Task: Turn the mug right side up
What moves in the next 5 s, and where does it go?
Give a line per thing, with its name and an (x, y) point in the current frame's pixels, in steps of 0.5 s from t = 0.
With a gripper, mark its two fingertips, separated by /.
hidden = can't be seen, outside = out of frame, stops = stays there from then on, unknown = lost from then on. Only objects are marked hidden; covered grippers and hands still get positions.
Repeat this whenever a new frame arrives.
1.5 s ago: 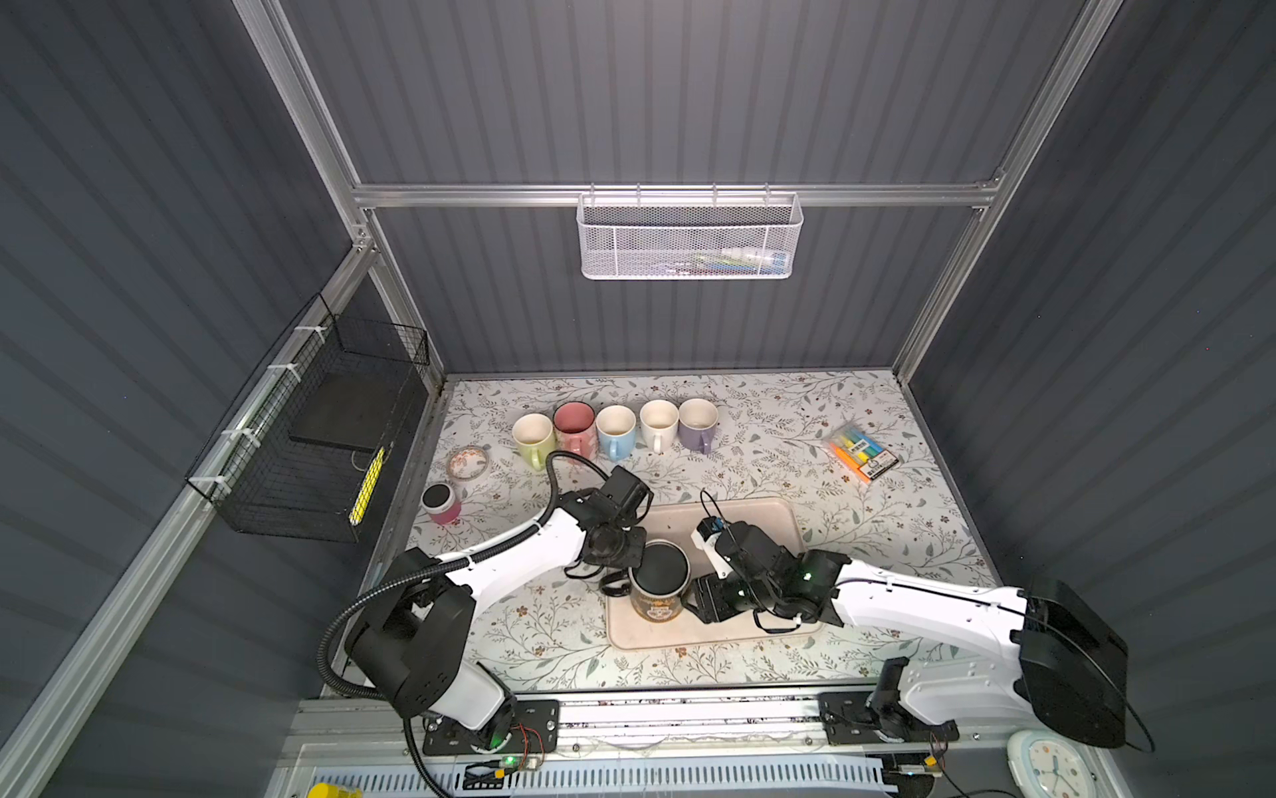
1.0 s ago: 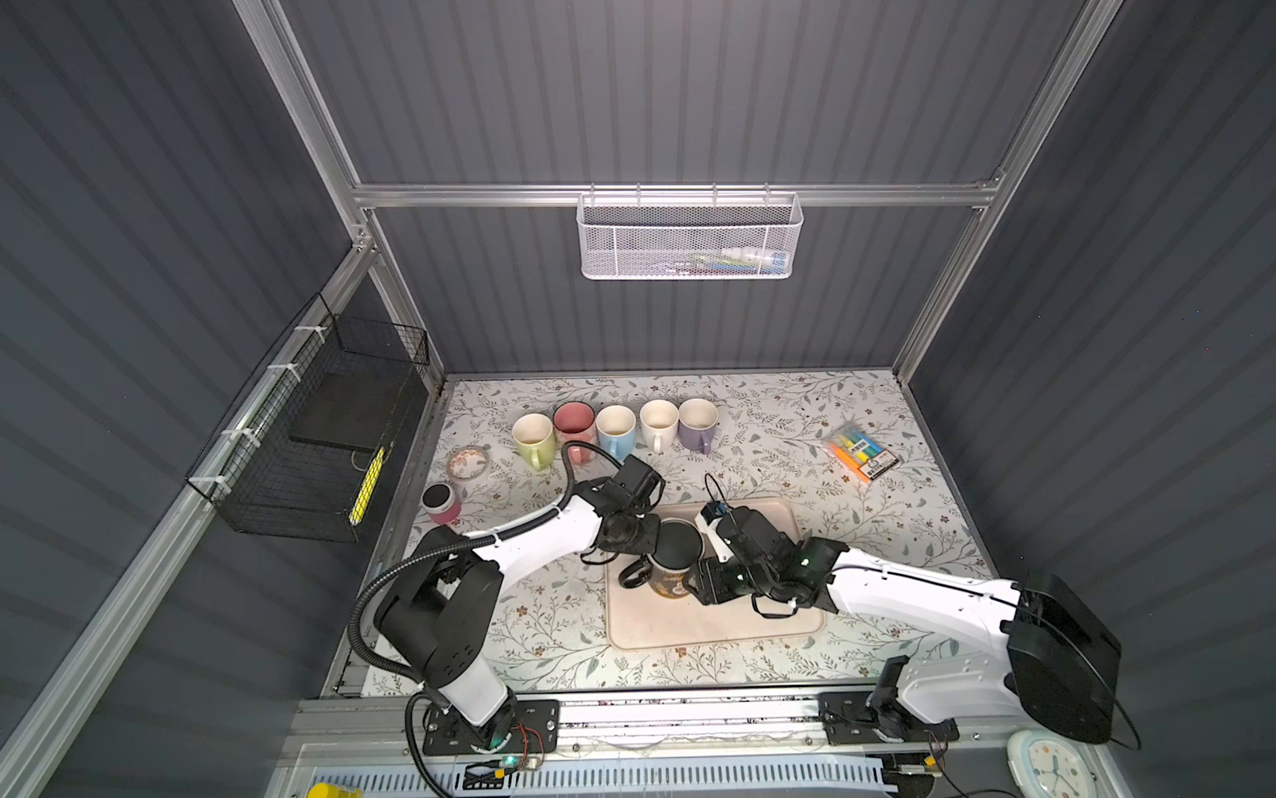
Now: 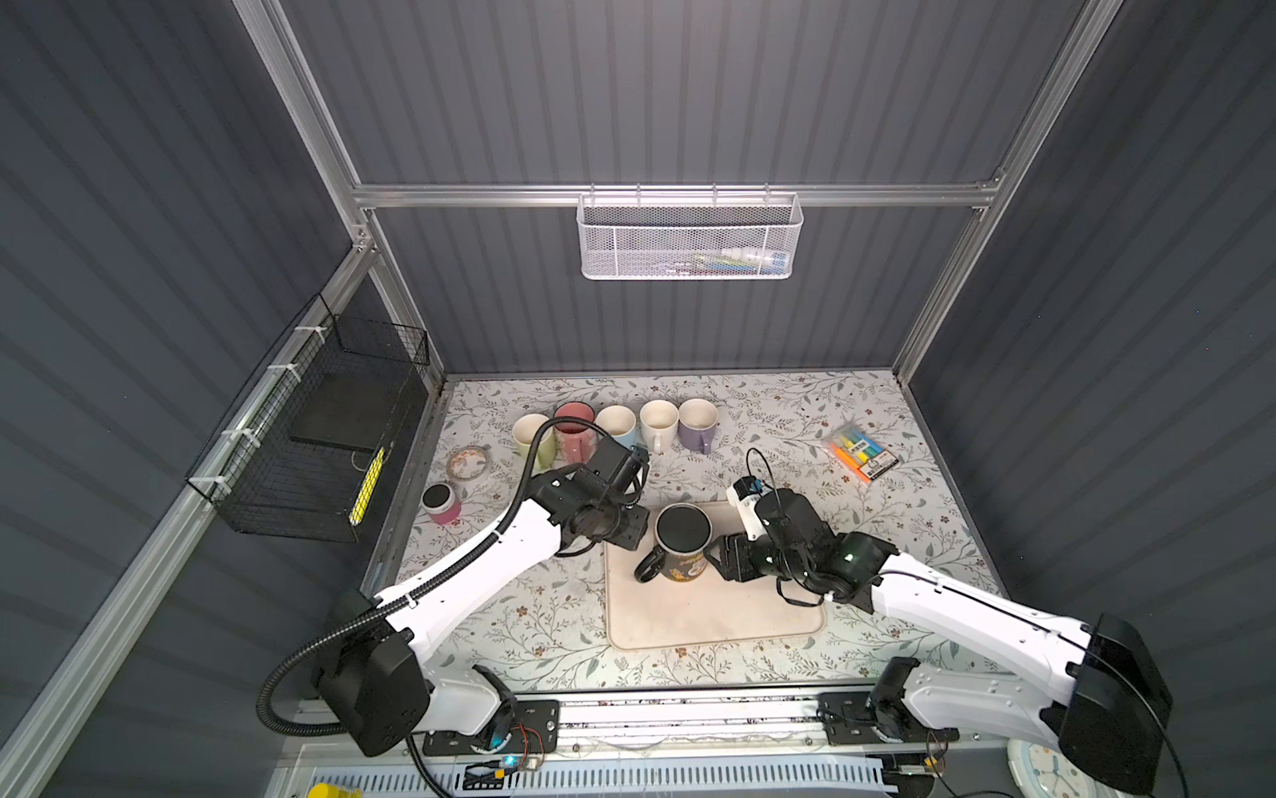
black skull-patterned mug: (682, 543) (683, 542) (685, 541) (688, 539) (692, 533) (692, 533) (690, 521) (692, 497) (701, 466) (710, 436) (720, 405)
robot's left gripper: (623, 522)/(645, 531) (636, 539)/(658, 557) (642, 544)/(662, 562) (651, 545)/(666, 559) (662, 546)/(668, 552) (664, 545)/(670, 552) (658, 538)/(665, 544) (662, 519)/(670, 525) (656, 485)/(664, 488) (684, 465)/(691, 468) (700, 440)/(706, 443)
robot's right gripper: (704, 549)/(729, 543) (727, 537)/(752, 530) (733, 536)/(758, 530) (739, 541)/(763, 534) (743, 540)/(767, 534) (744, 539)/(768, 533) (743, 538)/(767, 531) (746, 540)/(768, 531) (742, 545)/(761, 528) (736, 535)/(746, 513) (745, 500)/(748, 483)

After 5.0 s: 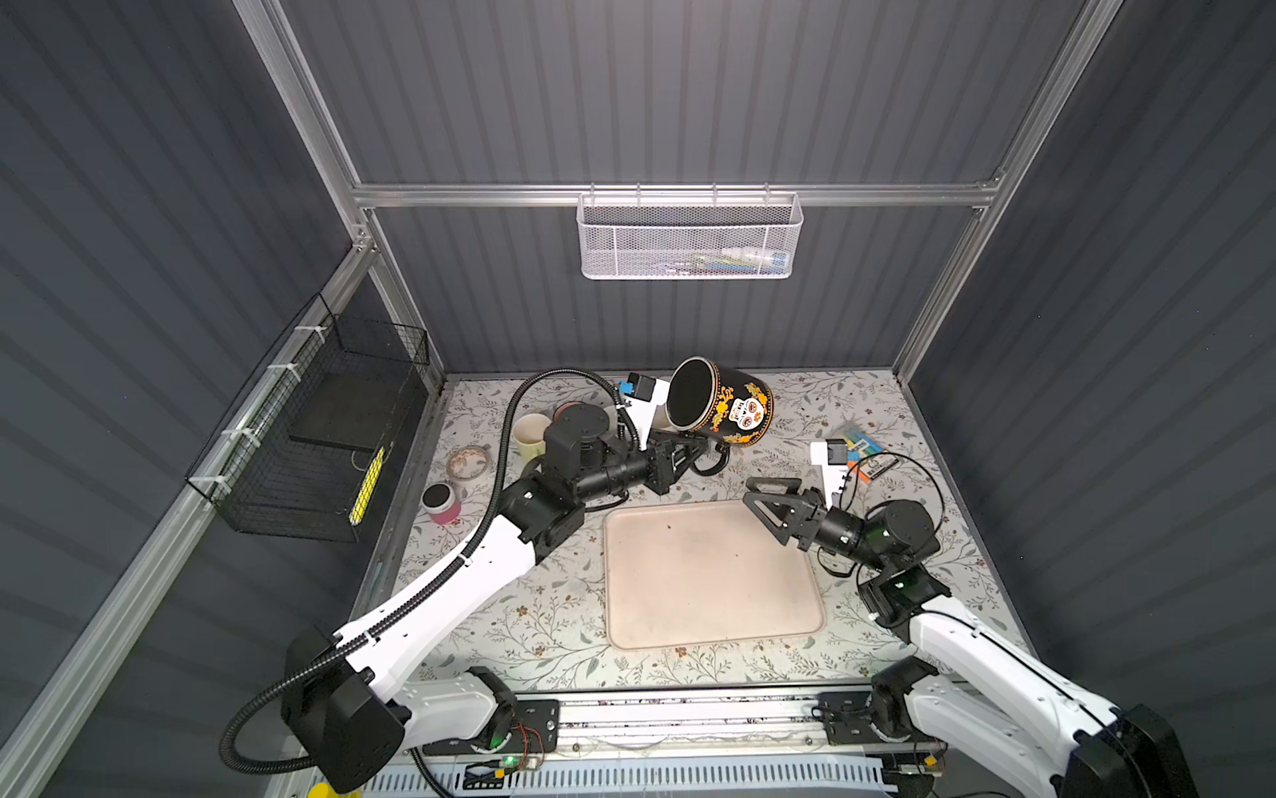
black skull-patterned mug: (720, 405) (724, 394) (728, 383) (732, 377) (736, 373) (740, 372) (742, 373) (740, 377) (742, 386) (753, 400) (768, 421)
robot's left gripper: (700, 440)/(706, 443) (710, 427)/(716, 430) (714, 417)/(718, 419) (720, 413)/(724, 415) (724, 409)/(727, 410) (730, 411)/(733, 411) (732, 411)/(735, 412) (730, 414)/(736, 416) (719, 419)/(734, 426) (687, 430)/(718, 440) (639, 446)/(684, 451)
robot's right gripper: (745, 500)/(748, 483) (743, 461)/(740, 452) (743, 435)/(738, 429) (741, 424)/(736, 419) (738, 417)/(734, 414) (738, 415)/(735, 413) (737, 415)/(735, 414) (735, 418)/(734, 417) (740, 425)/(739, 425) (753, 436)/(754, 436) (769, 453)/(774, 455)

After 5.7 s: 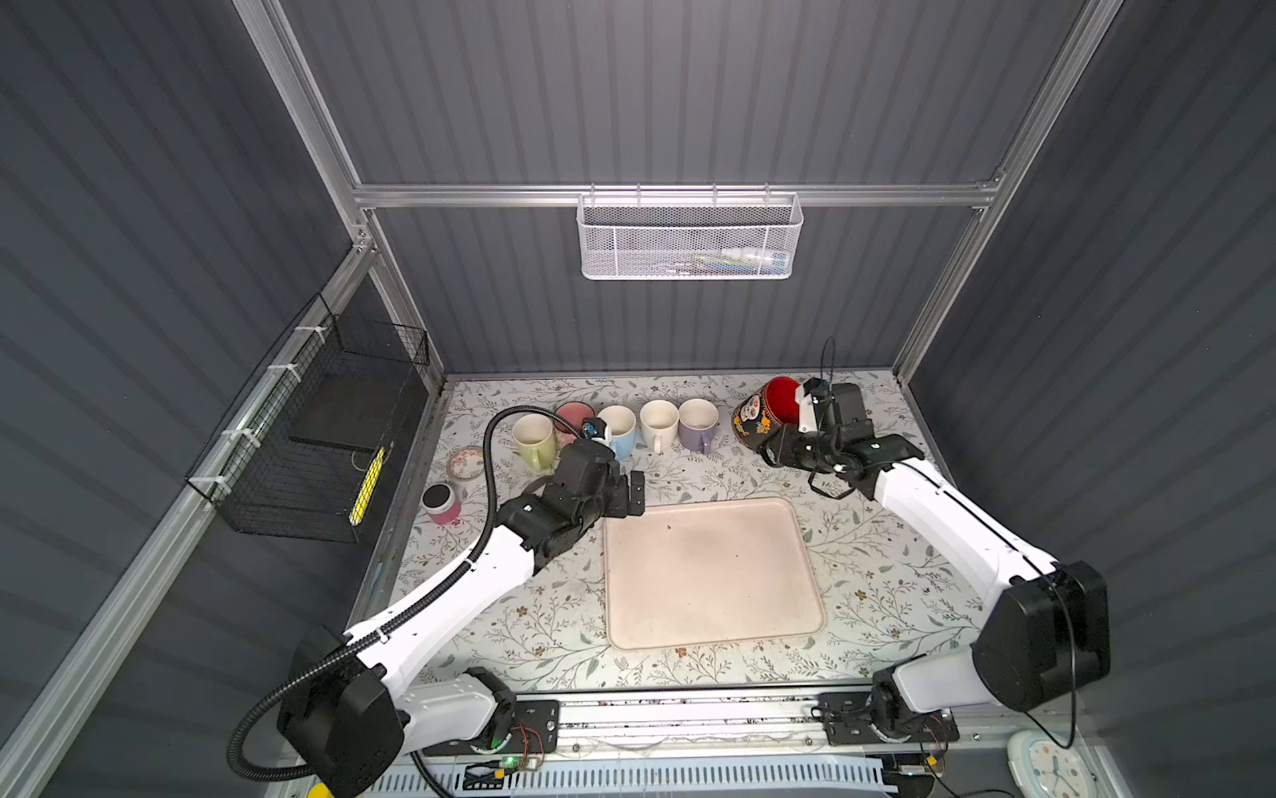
robot's left gripper: (591, 477)/(643, 480) (582, 481)/(635, 486) (582, 482)/(634, 487) (582, 482)/(634, 487) (583, 484)/(635, 489) (583, 485)/(635, 490) (583, 486)/(635, 491) (580, 486)/(632, 491) (571, 484)/(625, 489) (542, 491)/(599, 491) (537, 514)/(592, 515)
robot's right gripper: (774, 440)/(780, 442) (770, 423)/(777, 424) (762, 420)/(769, 420) (753, 415)/(760, 414) (753, 421)/(759, 421) (751, 426)/(758, 426) (751, 430)/(757, 430) (747, 431)/(764, 430) (749, 404)/(777, 404) (776, 416)/(813, 413) (791, 476)/(842, 476)

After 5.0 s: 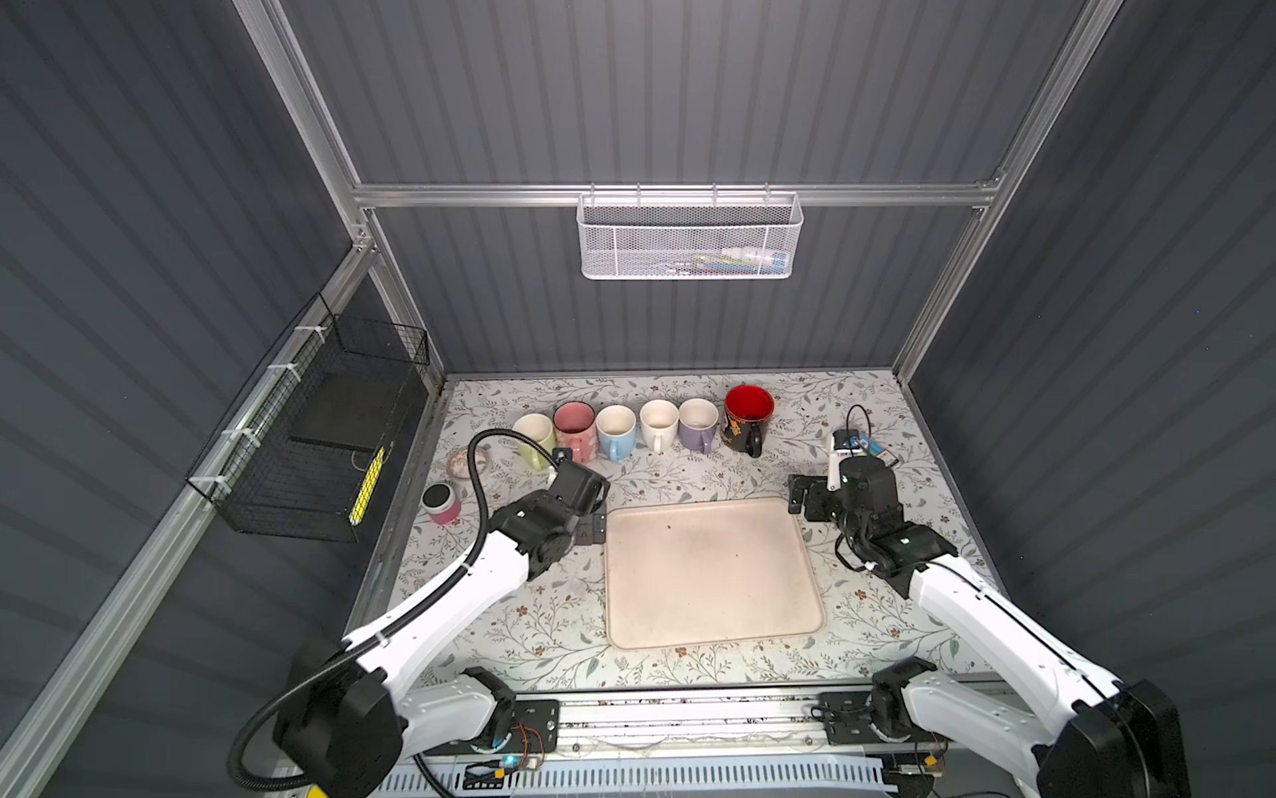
robot's left gripper: (536, 514)/(590, 515) (499, 497)/(545, 487) (478, 476)/(525, 466) (480, 491)/(528, 482) (493, 498)/(541, 494) (496, 482)/(542, 479) stops
robot's right gripper: (793, 476)/(844, 476) (817, 454)/(869, 456) (842, 442)/(895, 449) (850, 465)/(905, 475) (842, 487)/(895, 496) (853, 451)/(904, 461) (844, 462)/(893, 470) stops

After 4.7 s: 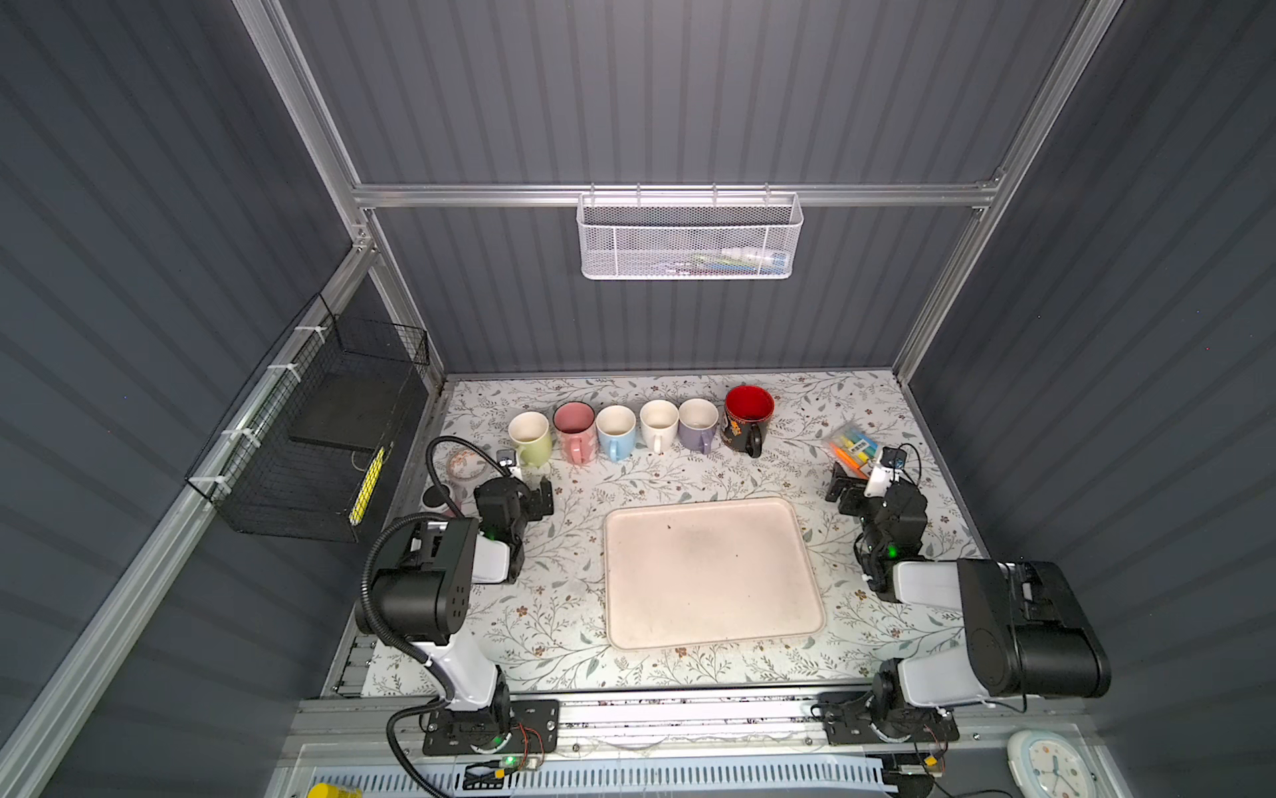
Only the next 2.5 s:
robot's left gripper: (496, 483)/(543, 480) (484, 511)/(532, 504) (496, 479)/(543, 476) (494, 474)/(542, 470) (488, 498)/(536, 492) (496, 497)/(544, 495)
robot's right gripper: (839, 462)/(887, 469) (840, 490)/(889, 497) (833, 464)/(881, 467) (834, 461)/(882, 464) (838, 470)/(886, 475) (840, 472)/(888, 478)

